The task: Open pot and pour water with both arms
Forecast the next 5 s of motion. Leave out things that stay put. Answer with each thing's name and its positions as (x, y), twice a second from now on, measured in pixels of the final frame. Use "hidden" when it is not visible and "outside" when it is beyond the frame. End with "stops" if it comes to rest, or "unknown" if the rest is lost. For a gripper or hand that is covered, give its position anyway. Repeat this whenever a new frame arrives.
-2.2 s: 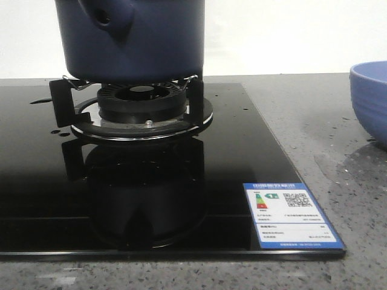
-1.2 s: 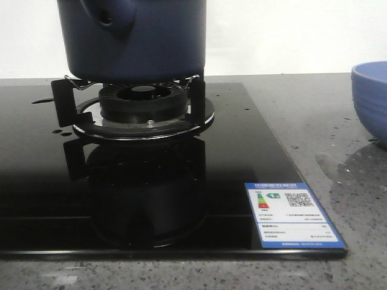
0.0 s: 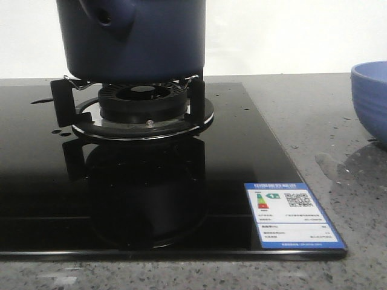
light blue bowl: (371, 100) (371, 100) (371, 100) (371, 100) (371, 100) (371, 100) (371, 100) (371, 100) (371, 100) (371, 100) (360, 62)

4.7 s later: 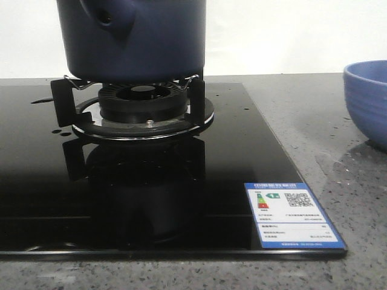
light blue bowl: (368, 100) (355, 36) hidden hidden hidden hidden hidden hidden hidden hidden hidden

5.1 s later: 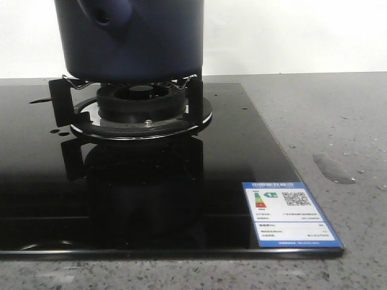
light blue bowl: hidden hidden (356, 34) (359, 102) stops

